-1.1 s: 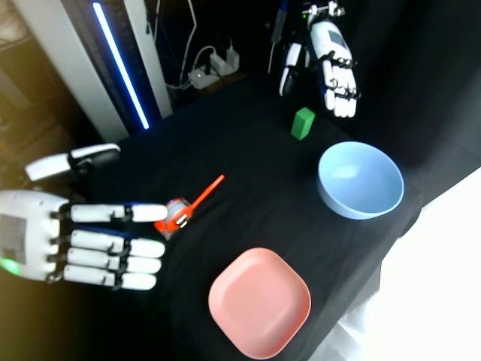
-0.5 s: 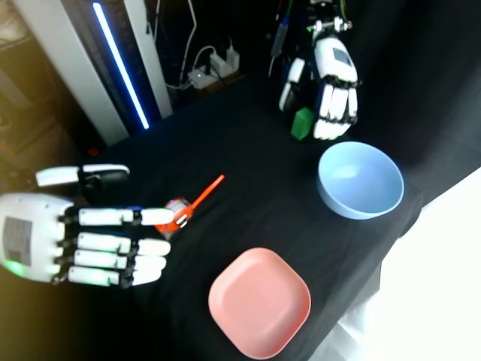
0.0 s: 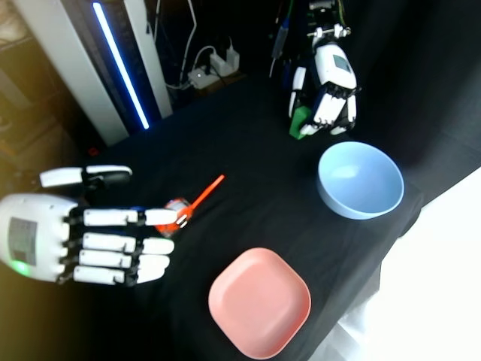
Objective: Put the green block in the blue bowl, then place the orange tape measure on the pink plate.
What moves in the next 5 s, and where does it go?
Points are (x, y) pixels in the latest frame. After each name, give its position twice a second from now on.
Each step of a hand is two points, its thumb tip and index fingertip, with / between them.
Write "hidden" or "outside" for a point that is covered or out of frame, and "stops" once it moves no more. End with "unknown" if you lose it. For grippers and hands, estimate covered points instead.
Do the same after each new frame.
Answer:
green block: (301, 123) (353, 124) (367, 146) (357, 180) (355, 187) stops
orange tape measure: (175, 217) (175, 217) (175, 217) (175, 217) (175, 217) (175, 217) (174, 218) (181, 196) (240, 265) (249, 290) (260, 298)
left robot hand: (131, 173)/(177, 217) (134, 177)/(181, 217) (138, 178)/(186, 215) (141, 178)/(192, 211) (145, 180)/(202, 207) (155, 193)/(215, 207) (165, 202)/(204, 213) (171, 173)/(216, 179) (229, 241)/(285, 262) (234, 267)/(294, 293) (243, 196)/(346, 229)
right robot hand: (292, 116)/(303, 133) (338, 122)/(361, 136) (342, 132)/(374, 150) (317, 144)/(357, 173) (291, 113)/(335, 138) (282, 99)/(327, 116) (275, 94)/(324, 113) (273, 92)/(325, 112) (271, 91)/(324, 114) (272, 94)/(321, 116) (280, 88)/(330, 107)

